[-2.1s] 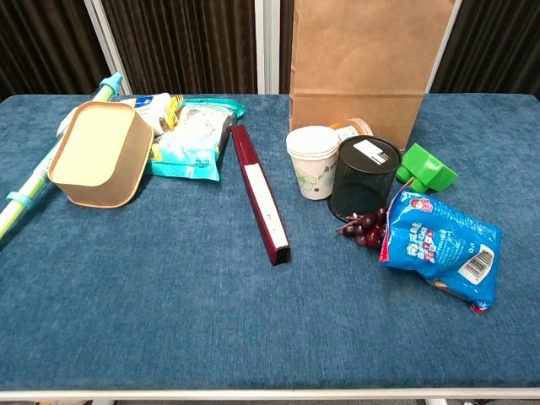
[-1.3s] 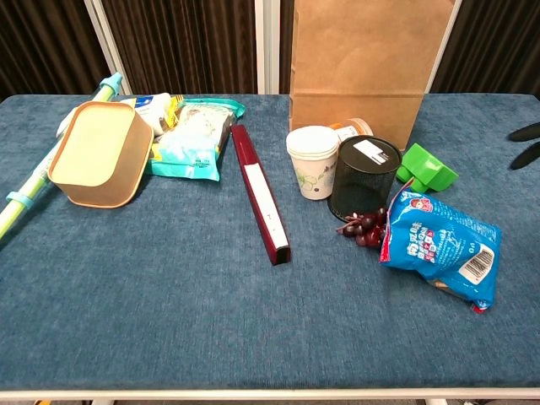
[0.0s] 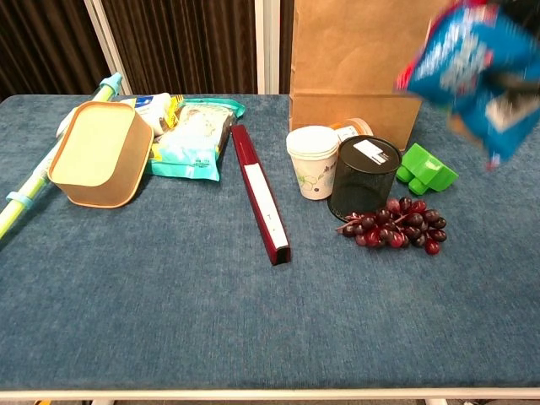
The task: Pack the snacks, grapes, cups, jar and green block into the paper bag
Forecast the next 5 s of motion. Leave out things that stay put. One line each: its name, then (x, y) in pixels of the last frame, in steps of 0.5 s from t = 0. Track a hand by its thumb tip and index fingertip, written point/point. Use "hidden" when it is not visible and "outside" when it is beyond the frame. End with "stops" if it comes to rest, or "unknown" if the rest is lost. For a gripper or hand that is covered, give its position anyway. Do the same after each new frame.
green toy block: (425, 170) (425, 170) (425, 170) (425, 170) (425, 170) (425, 170) (425, 170) (425, 170) (425, 169) (441, 115) (477, 10)
right robot hand: (485, 79)/(477, 17) outside outside outside outside outside outside (498, 152)/(457, 92) (449, 189)/(412, 135) (444, 135)/(418, 98) (477, 30)/(451, 0)

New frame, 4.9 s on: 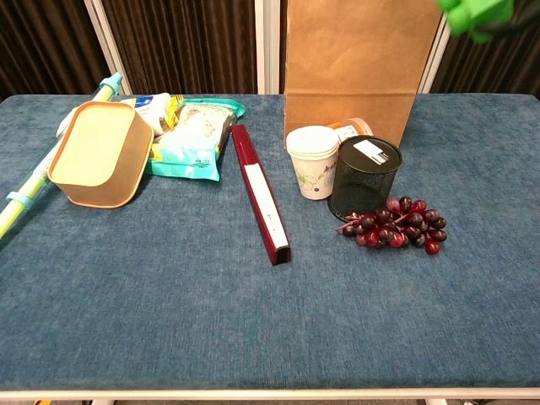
black mesh cup: (364, 179) (364, 179) (364, 179) (364, 179) (364, 179) (364, 179) (364, 179) (360, 177) (358, 176) (370, 50) hidden
white paper cup: (313, 161) (313, 161) (313, 161) (313, 161) (313, 161) (313, 161) (313, 161) (309, 158) (304, 156) (284, 150) (279, 149)
right robot hand: (477, 30)/(451, 0) outside outside outside outside (505, 163)/(449, 79) (396, 192)/(353, 111) (377, 186)/(343, 125) (373, 187)/(341, 129) (407, 50)/(369, 26) outside

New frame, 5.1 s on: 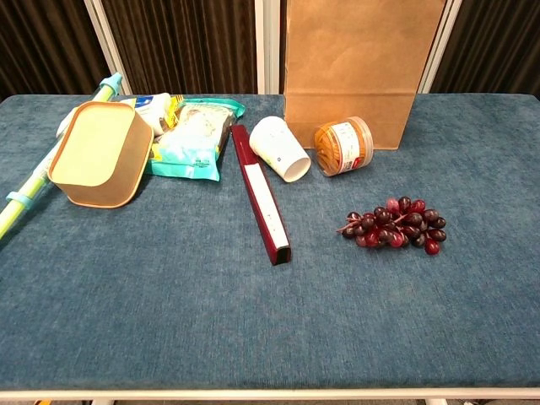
bunch of red grapes: (396, 226) (396, 226) (396, 226) (396, 226) (396, 226) (396, 226) (396, 226) (391, 225) (405, 177) hidden hidden
right robot hand: outside outside outside outside outside (454, 219)/(390, 149) (424, 245)/(372, 190) (404, 240)/(374, 205) (424, 180)/(396, 145) outside outside

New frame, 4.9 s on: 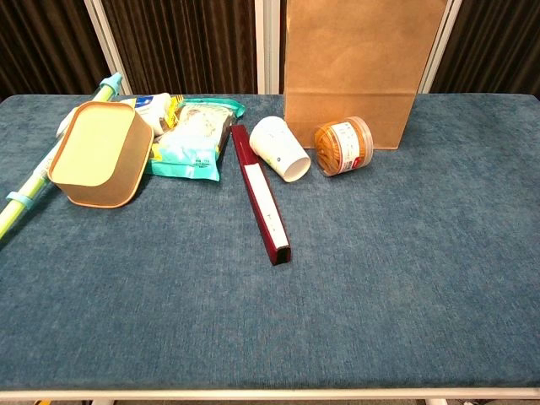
clear jar with orange contents: (343, 147) (343, 147) (343, 147) (343, 147) (343, 147) (343, 147) (343, 147) (343, 147) (340, 139) (329, 107) hidden
right robot hand: outside outside outside outside outside outside (431, 157)/(372, 69) (373, 168)/(321, 97) (358, 165)/(313, 103) (345, 132)/(307, 73) outside

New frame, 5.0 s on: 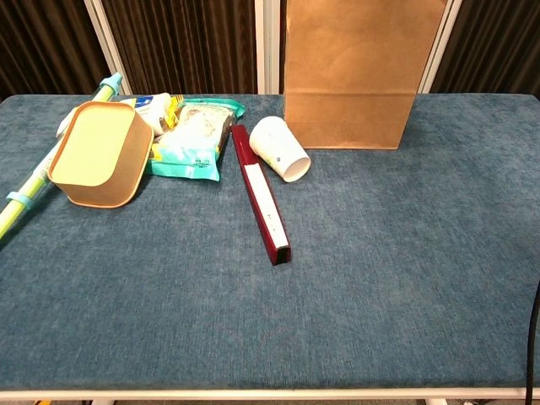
white paper cup: (279, 149) (279, 149) (279, 149) (279, 149) (279, 149) (279, 149) (279, 149) (279, 148) (274, 119) (262, 19) hidden
right robot hand: outside outside outside outside outside (353, 140)/(297, 64) (315, 166)/(260, 106) (312, 170)/(260, 111) (296, 139)/(255, 91) (290, 51)/(249, 0) outside

